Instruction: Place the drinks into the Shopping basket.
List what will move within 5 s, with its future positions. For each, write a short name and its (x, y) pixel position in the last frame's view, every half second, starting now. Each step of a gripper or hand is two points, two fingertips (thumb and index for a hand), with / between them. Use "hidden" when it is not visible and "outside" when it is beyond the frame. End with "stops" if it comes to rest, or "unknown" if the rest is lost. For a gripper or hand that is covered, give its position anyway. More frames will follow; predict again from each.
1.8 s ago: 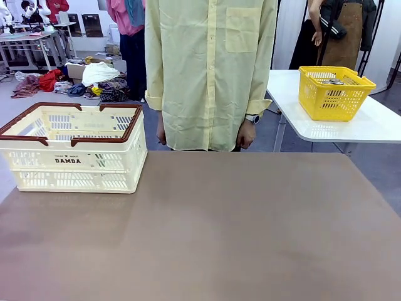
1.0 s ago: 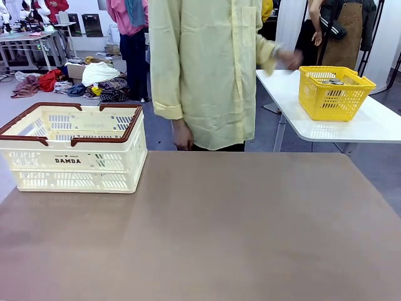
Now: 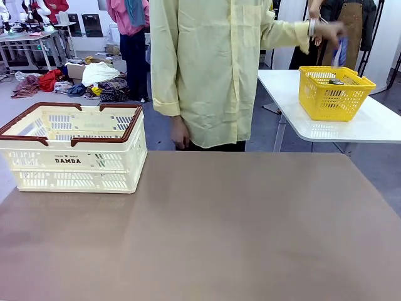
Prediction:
blue Pocari Sweat can: (340, 51) (320, 85) (134, 220) (122, 233) stops
green soda can: (332, 92) (332, 92) (332, 92) (332, 92) (332, 92) (332, 92) (332, 92) (332, 92) (327, 96) (304, 114) (281, 133)
human hand on the left: (187, 145)/(184, 149) (160, 139)/(159, 142) outside outside (163, 123)/(163, 127) (172, 128)/(171, 132) (177, 130)/(176, 133) (174, 134)/(171, 137) (179, 141)/(175, 144) (172, 139)/(169, 142) (165, 137)/(162, 140)
human hand with wristwatch on the right: (335, 43)/(344, 40) (315, 90)/(328, 93) (126, 219)/(120, 234) (131, 221)/(128, 236) (189, 172)/(194, 183) (246, 144)/(249, 148) (253, 146)/(256, 150) (260, 129)/(264, 132) (298, 85)/(305, 85) (283, 101)/(293, 104) (269, 116)/(281, 123)
robot's left gripper: outside outside outside outside outside outside/(9, 124) (136, 117)/(126, 140) (99, 160)/(87, 146) (95, 158)/(85, 141) (103, 172)/(99, 151) (113, 208)/(109, 181)

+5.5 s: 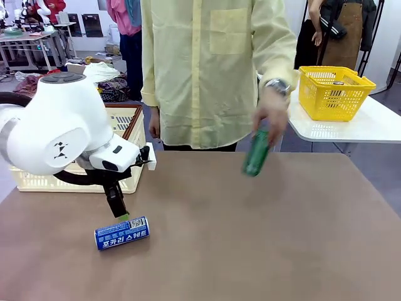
green soda can: (258, 151) (246, 167) (235, 182) (224, 198) (213, 214) (211, 217) stops
human hand on the left: (159, 135)/(156, 138) (164, 135)/(161, 138) (169, 134)/(166, 137) (174, 134)/(171, 137) (179, 134)/(176, 137) (176, 134)/(173, 137) (171, 134)/(168, 137) (166, 134)/(163, 137) (164, 135)/(161, 139) stops
human hand with wristwatch on the right: (254, 132)/(269, 142) (254, 136)/(267, 144) (254, 139)/(264, 146) (254, 143)/(261, 148) (254, 147)/(258, 151) (248, 146)/(252, 149) (241, 143)/(244, 147) (234, 141)/(237, 145) (232, 142)/(236, 147) stops
robot's left gripper: (124, 218)/(119, 194) (100, 186)/(96, 162) (23, 160)/(22, 136) (23, 160)/(22, 136) outside (68, 176)/(66, 150) (128, 186)/(124, 164) (126, 200)/(123, 178) (124, 234)/(122, 212) (127, 247)/(126, 224) (127, 252)/(126, 233)

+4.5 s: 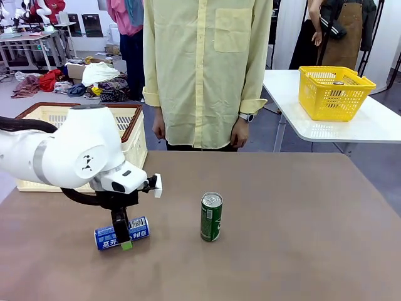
blue Pocari Sweat can: (122, 233) (122, 236) (121, 237) (112, 212) (102, 181) (91, 149) (88, 154) (22, 95) (29, 92) (30, 92) (37, 107)
robot's left gripper: (127, 247)/(126, 224) (127, 252)/(126, 233) (127, 254)/(126, 242) (126, 250)/(126, 238) (109, 204)/(111, 193) (100, 169)/(102, 159) (95, 173)/(98, 163) (34, 113)/(27, 107) (45, 93)/(31, 94) (46, 96)/(33, 96) (61, 115)/(47, 115)

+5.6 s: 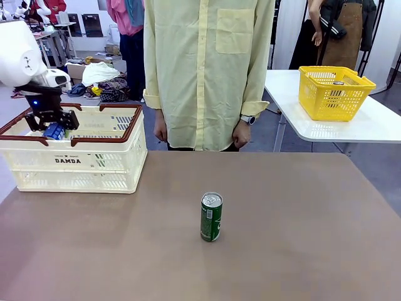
blue Pocari Sweat can: (54, 133) (58, 138) (68, 166) (77, 171) stops
robot's left gripper: (68, 140)/(55, 140) (71, 146)/(59, 146) (74, 146)/(57, 145) (77, 140)/(51, 139) (67, 114)/(39, 116) (59, 78)/(37, 103) (10, 136)/(4, 166) (12, 135)/(5, 165) (12, 135)/(4, 165) (12, 135)/(4, 165) (25, 129)/(12, 160)

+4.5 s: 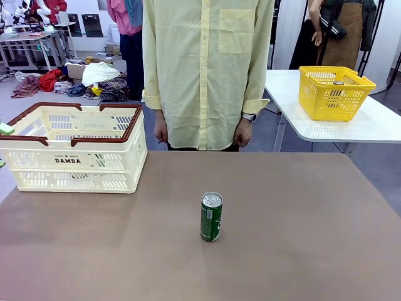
human hand on the left: (166, 139)/(164, 142) (167, 137)/(164, 140) (167, 133)/(164, 137) (168, 130)/(165, 134) (168, 130)/(165, 134) (168, 129)/(165, 132) (167, 130)/(164, 134) (168, 131)/(165, 134) outside outside outside
human hand with wristwatch on the right: (235, 142)/(239, 147) (234, 140)/(239, 144) (233, 135)/(237, 139) stops
robot's left gripper: (12, 135)/(4, 165) (25, 129)/(12, 160) (170, 131)/(130, 152) (220, 167)/(185, 174) (222, 166)/(187, 173) (223, 173)/(189, 175) (240, 199)/(204, 197) (236, 205)/(200, 205) (235, 205)/(200, 204) (229, 211)/(195, 210) (227, 217)/(196, 216)

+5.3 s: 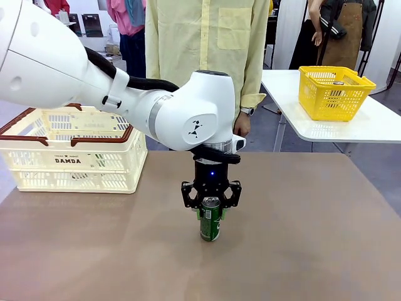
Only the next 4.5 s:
green soda can: (211, 217) (210, 212) (202, 189) (172, 154) (180, 163) (132, 113) (95, 78) (98, 103) (101, 124) (105, 129)
human hand on the left: outside outside (168, 132)/(165, 135) outside outside outside (168, 136)/(165, 140) (170, 137)/(167, 141) (174, 140)/(170, 143) (182, 144)/(177, 147)
human hand with wristwatch on the right: (234, 134)/(239, 138) (234, 134)/(239, 138) (235, 136)/(239, 140) (235, 137)/(239, 140) (236, 137)/(239, 141) (236, 139)/(240, 142) (237, 140)/(240, 143) (238, 139)/(243, 142) (240, 137)/(245, 140) (245, 131)/(247, 134)
robot's left gripper: (223, 219)/(201, 218) (222, 218)/(201, 218) (214, 192)/(191, 190) (185, 155)/(161, 154) (193, 165)/(169, 162) (157, 117)/(134, 117) (99, 75)/(78, 79) (105, 116)/(87, 119) (109, 122)/(92, 125) (114, 133)/(97, 136)

